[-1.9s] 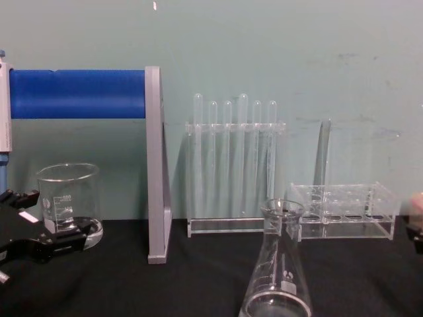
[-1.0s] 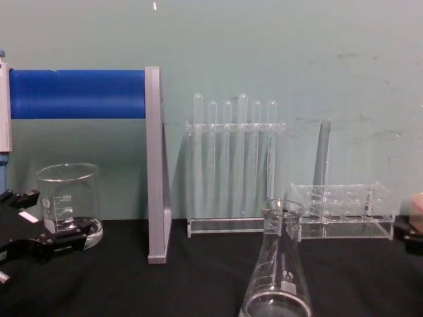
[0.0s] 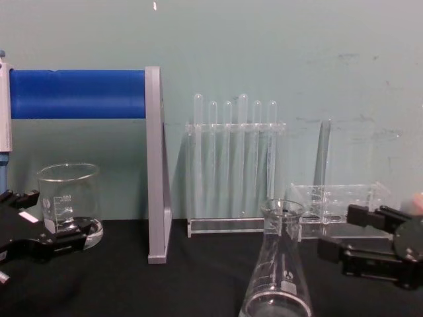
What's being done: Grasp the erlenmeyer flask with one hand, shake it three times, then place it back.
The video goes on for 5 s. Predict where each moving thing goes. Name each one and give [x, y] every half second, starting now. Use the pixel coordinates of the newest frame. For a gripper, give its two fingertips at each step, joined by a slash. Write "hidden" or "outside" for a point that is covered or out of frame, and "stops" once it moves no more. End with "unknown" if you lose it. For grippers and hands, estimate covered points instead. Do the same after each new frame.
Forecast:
robot's right gripper: [319, 242]/[349, 211] [291, 240]/[322, 213] [267, 242]/[298, 215] [261, 243]/[290, 216] [255, 243]/[285, 216] [253, 243]/[284, 216] [253, 242]/[284, 215] [254, 241]/[282, 216] [260, 234]/[276, 220] stops

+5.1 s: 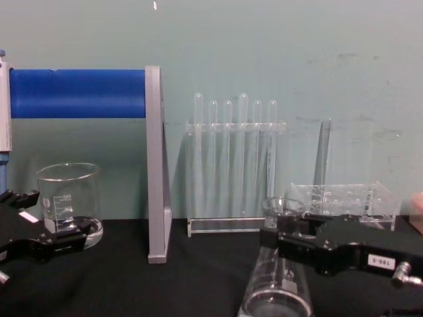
glass erlenmeyer flask: [278, 274] [310, 217] [351, 185] [370, 184] [326, 187] [319, 185] [325, 184] [402, 184] [422, 186] [303, 199] [263, 209]
robot's right gripper: [263, 230]/[277, 218] [291, 176]/[310, 170] [346, 128]/[371, 125] [365, 134]/[391, 132] [325, 133]/[350, 130] [226, 147]/[250, 140] [267, 137]/[291, 132] [397, 131]/outside [422, 135]/outside [296, 147]/[320, 140] [233, 159]/[256, 150]

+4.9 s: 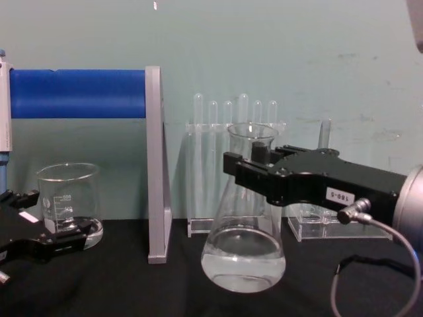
glass erlenmeyer flask: [245, 213] [334, 194] [422, 185] [361, 192] [300, 200] [288, 197] [400, 189] [422, 188] [382, 192] [330, 197] [299, 207]
robot's right gripper: [230, 159]/[253, 150] [324, 143]/[348, 137] outside [405, 141]/outside [264, 153]/[286, 146] [275, 144]/[298, 138] [419, 138]/outside outside [341, 145]/[365, 140] [282, 147]/[305, 142] [293, 152]/[315, 146]

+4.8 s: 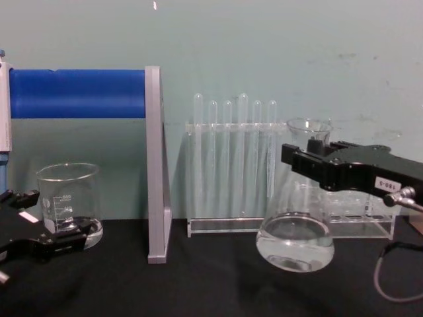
glass erlenmeyer flask: [299, 200] [300, 217] [301, 235] [300, 248] [298, 258] [296, 268] [296, 274] stops
robot's right gripper: [287, 150]/[309, 144] [297, 162]/[317, 155] [291, 181]/[311, 173] [288, 198]/[307, 189] [285, 209]/[303, 200] [282, 221]/[300, 211] [281, 230]/[299, 219] [281, 232]/[298, 221] [280, 233]/[297, 222] [281, 233]/[298, 223] [274, 239]/[304, 220]

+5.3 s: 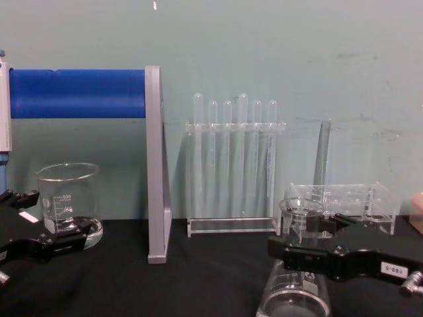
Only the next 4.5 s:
robot's right gripper: [271, 242]/[308, 218] [271, 241]/[308, 217] [274, 248]/[310, 221] [313, 254]/[351, 227] [373, 231]/[417, 214] [399, 201]/outside [397, 226]/outside [390, 228]/outside stops

